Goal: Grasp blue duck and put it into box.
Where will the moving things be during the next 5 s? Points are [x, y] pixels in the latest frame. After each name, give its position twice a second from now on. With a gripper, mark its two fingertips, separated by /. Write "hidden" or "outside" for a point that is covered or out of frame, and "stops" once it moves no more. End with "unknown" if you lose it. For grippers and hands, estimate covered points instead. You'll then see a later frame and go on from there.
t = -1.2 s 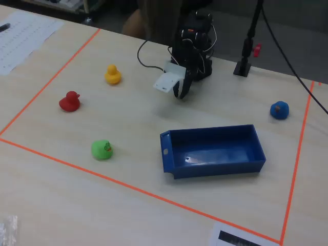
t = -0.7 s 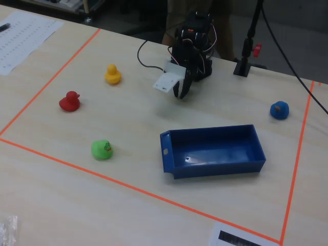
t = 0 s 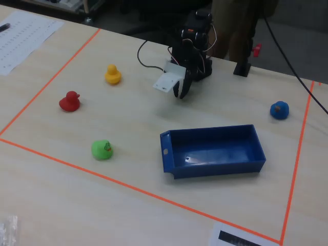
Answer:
blue rubber duck: [279, 110] [279, 110] [279, 110] [279, 110] [279, 110] [279, 110] hidden hidden hidden [246, 117] [206, 145]
black robot gripper: [176, 97]/[181, 98] [176, 97]/[181, 99] [176, 97]/[182, 99] [175, 92]/[183, 95] [196, 79]/[208, 82] [240, 78]/[258, 80] [263, 90]/[281, 92] [266, 104]/[283, 106] [261, 111]/[277, 113] [237, 114]/[253, 116] [202, 137]/[222, 139]

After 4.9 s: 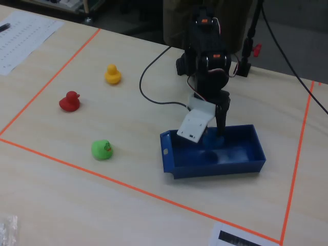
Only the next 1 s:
blue rubber duck: [213, 139] [198, 151] [197, 152]
black robot gripper: [204, 134]/[220, 136] [196, 96]/[212, 99] [187, 87]/[194, 89]

